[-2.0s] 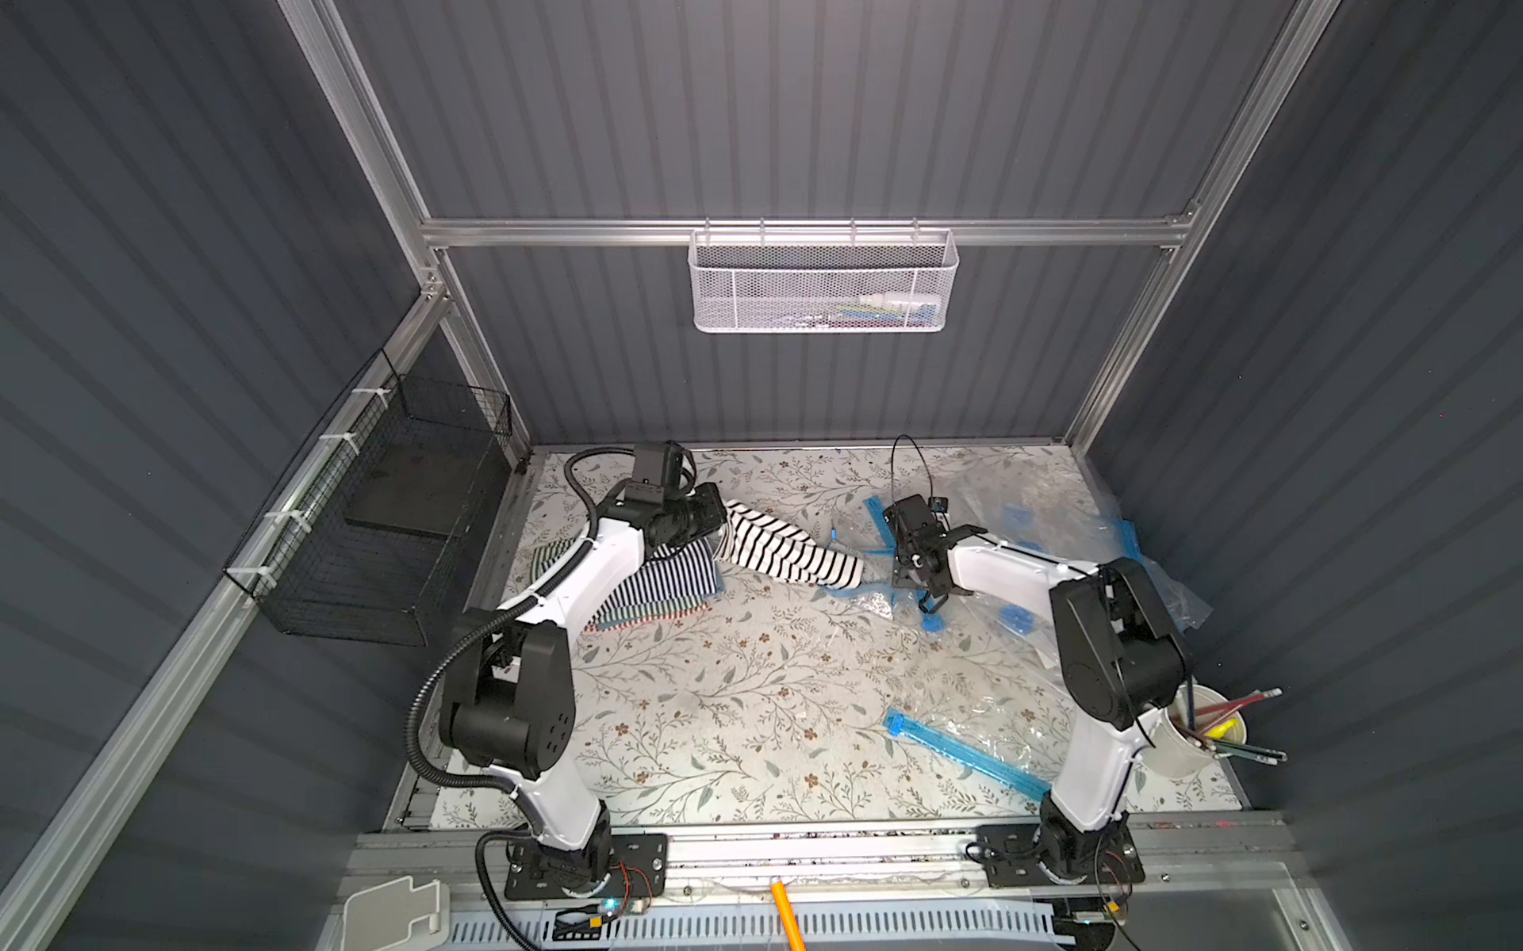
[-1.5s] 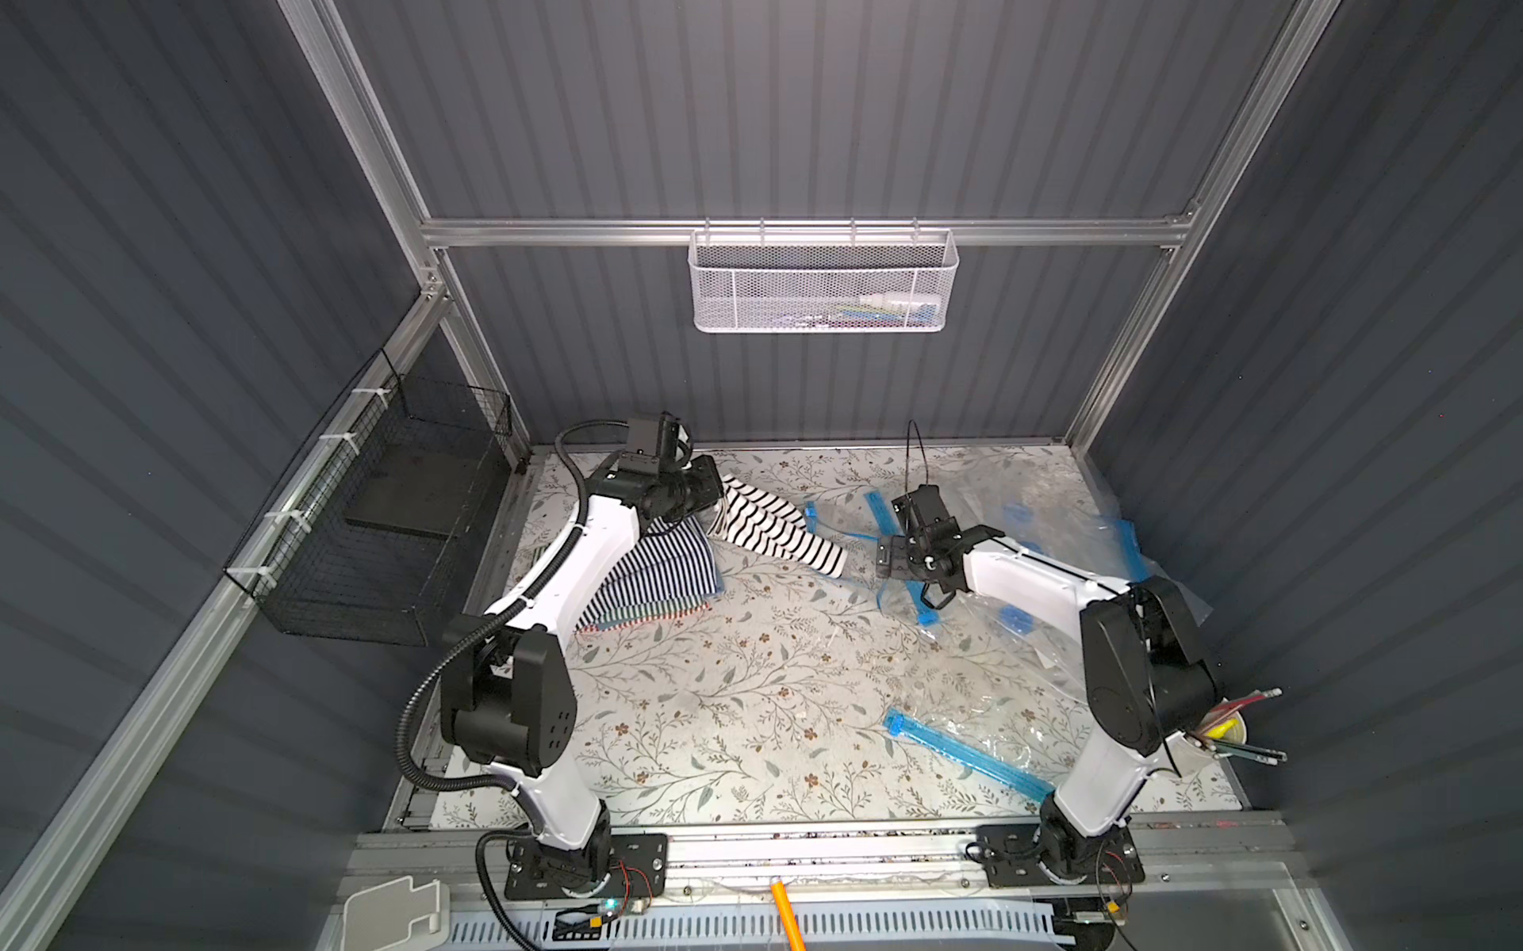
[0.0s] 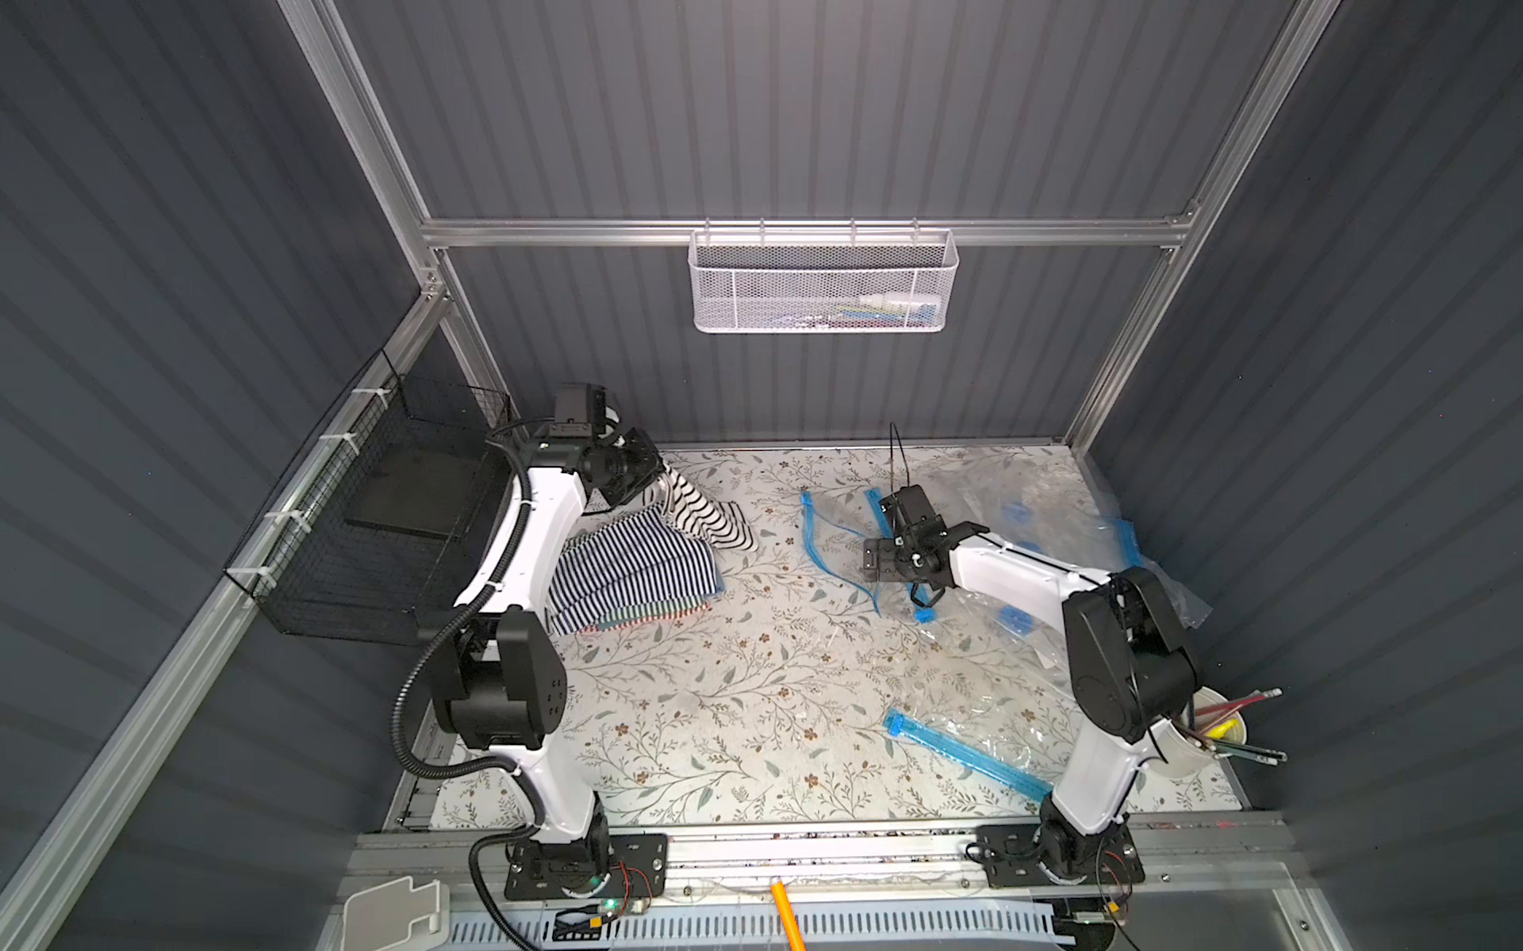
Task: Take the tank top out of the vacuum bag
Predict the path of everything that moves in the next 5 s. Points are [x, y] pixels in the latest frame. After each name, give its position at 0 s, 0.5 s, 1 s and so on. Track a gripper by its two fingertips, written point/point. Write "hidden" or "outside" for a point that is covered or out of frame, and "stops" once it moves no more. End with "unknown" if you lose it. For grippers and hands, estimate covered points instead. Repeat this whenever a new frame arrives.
black-and-white striped tank top: [695, 509] [669, 509] [650, 535] [635, 547] [631, 556] stops
robot's left gripper: [661, 463]/[662, 462] [622, 477]/[623, 476] [594, 546]/[594, 545] [557, 568]/[558, 568] [540, 581]/[564, 562] [538, 591]/[585, 561] [590, 578]/[635, 552] [653, 566]/[689, 558] [644, 555]/[679, 556] [655, 568]/[671, 569] [655, 567]/[655, 567]
robot's right gripper: [872, 563]/[927, 563] [867, 563]/[921, 564] [824, 555]/[873, 553] [770, 539]/[811, 536] [740, 544]/[778, 536] [742, 545]/[780, 536] [761, 536]/[799, 529] [782, 529]/[811, 527] [798, 535]/[826, 535] [819, 530]/[846, 534] [821, 534]/[847, 538]

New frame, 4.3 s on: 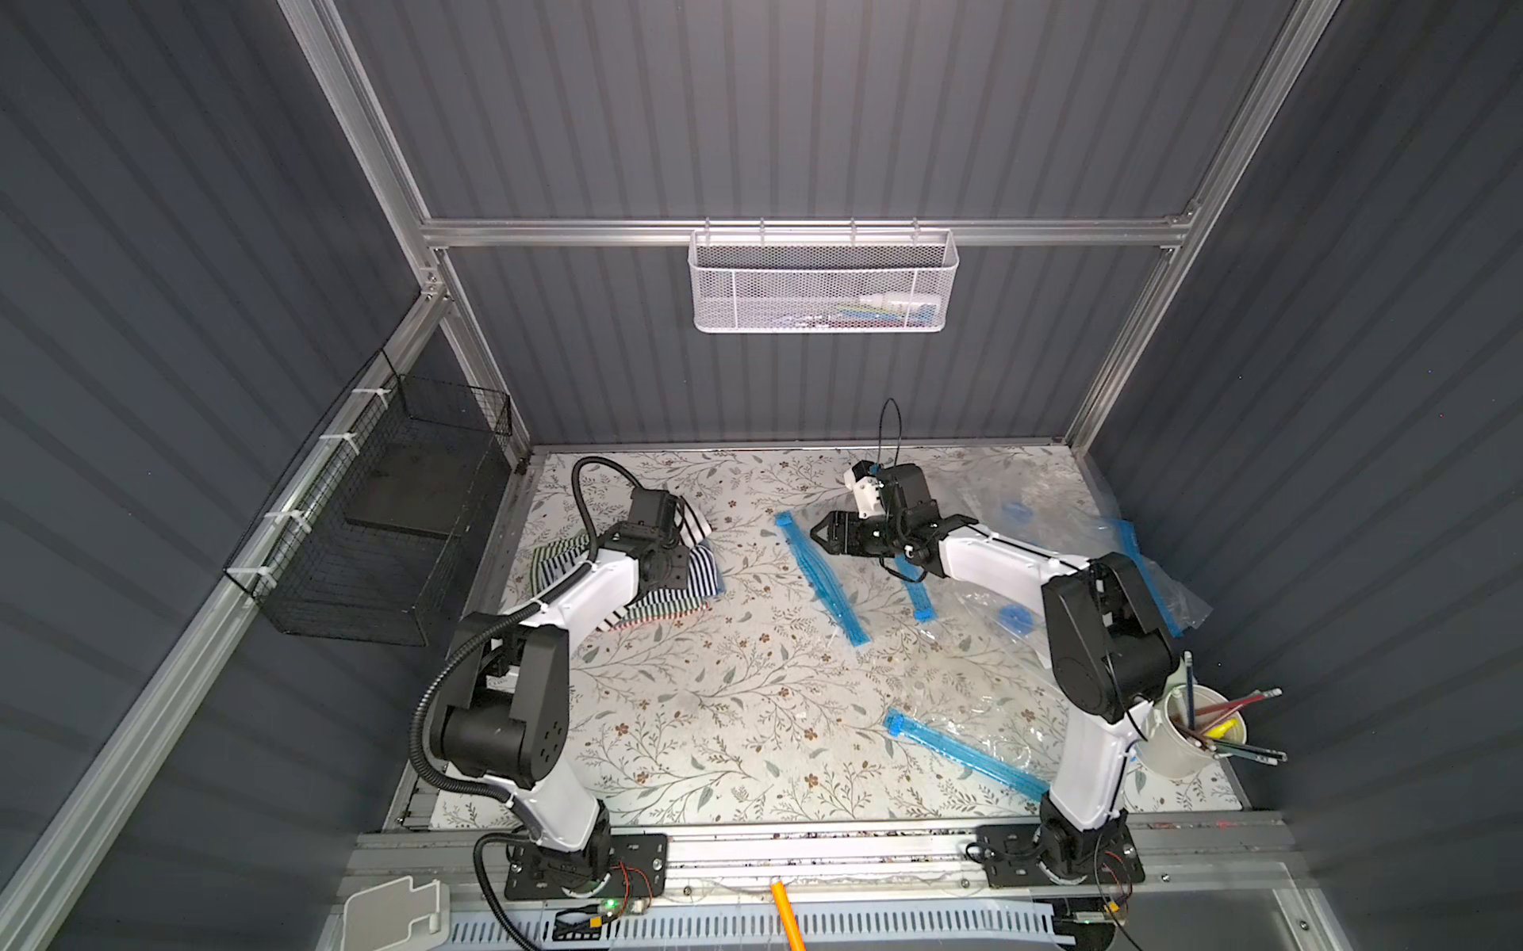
black-and-white striped tank top: [626, 563] [626, 563] [631, 563] [648, 569] stops
robot's left gripper: [650, 562]/[681, 564] [655, 568]/[656, 568] [663, 554]/[663, 554] [659, 569]/[672, 569] [557, 581]/[610, 562] [578, 591]/[591, 585] [579, 588]/[579, 588] [547, 537]/[547, 537] [513, 535]/[569, 519] [553, 527]/[614, 507] [577, 534]/[638, 514]
robot's right gripper: [811, 534]/[838, 537] [820, 533]/[847, 536] [815, 537]/[842, 540] [775, 530]/[801, 530] [754, 542]/[782, 540] [760, 548]/[787, 545] [777, 547]/[804, 546] [778, 549]/[805, 547] [761, 557]/[789, 553] [726, 565]/[751, 556] [703, 564]/[716, 557]

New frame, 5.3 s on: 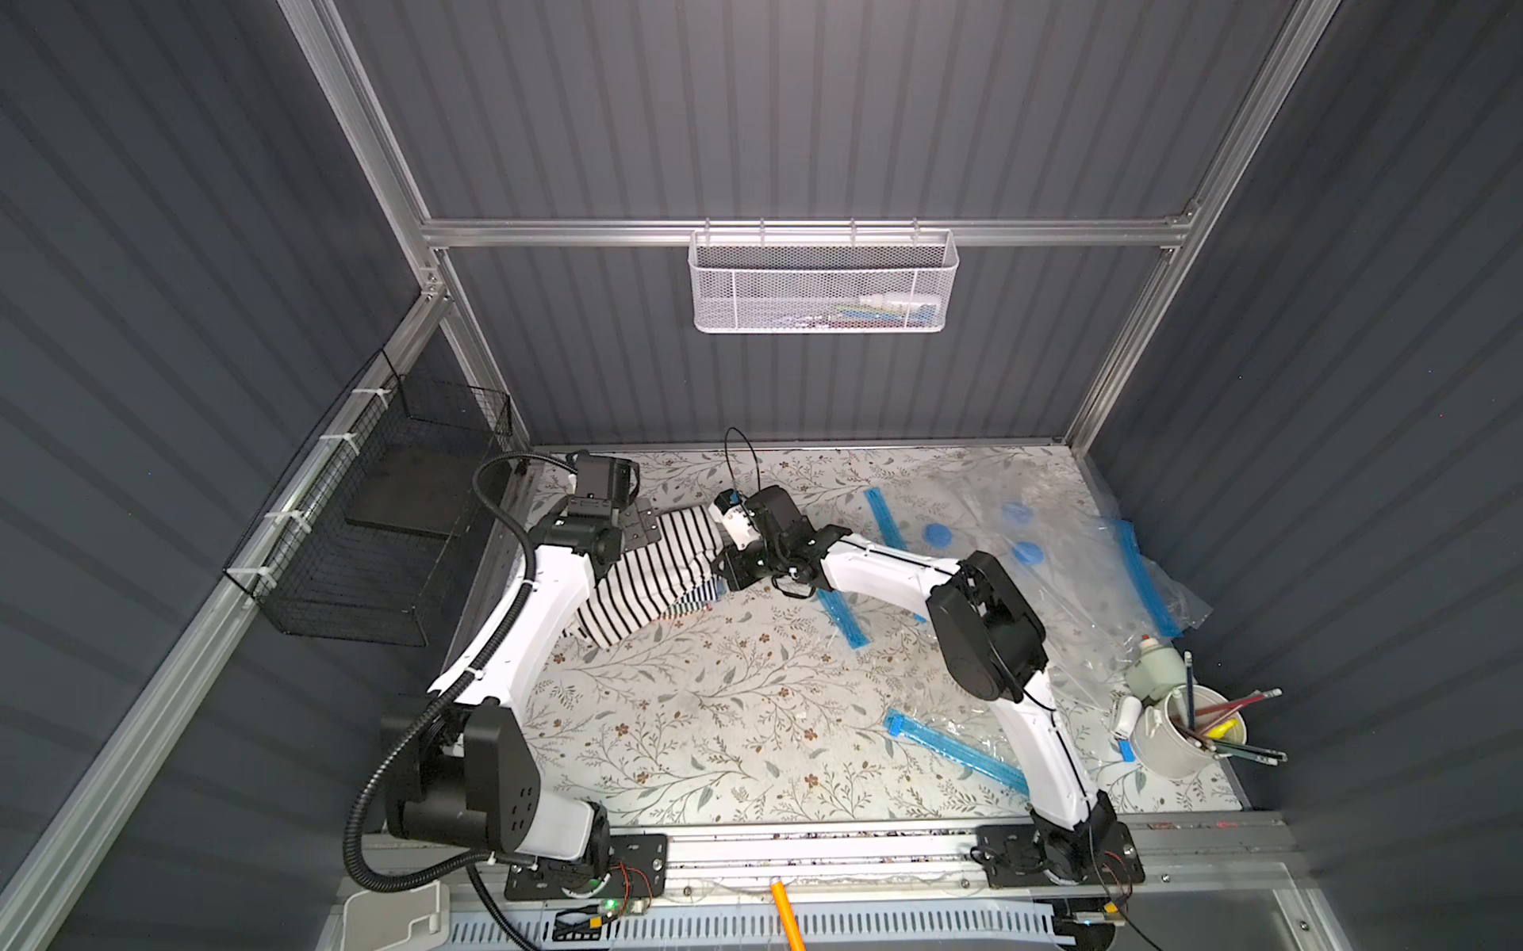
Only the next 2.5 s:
robot's left gripper: [579, 535]/[639, 515] [584, 536]/[643, 517] [569, 550]/[626, 538] [577, 570]/[636, 564] stops
robot's right gripper: [711, 568]/[714, 567] [701, 576]/[739, 564] [803, 540]/[856, 528] [956, 561]/[1017, 564] [1009, 570]/[1072, 584] [1008, 558]/[1068, 571]

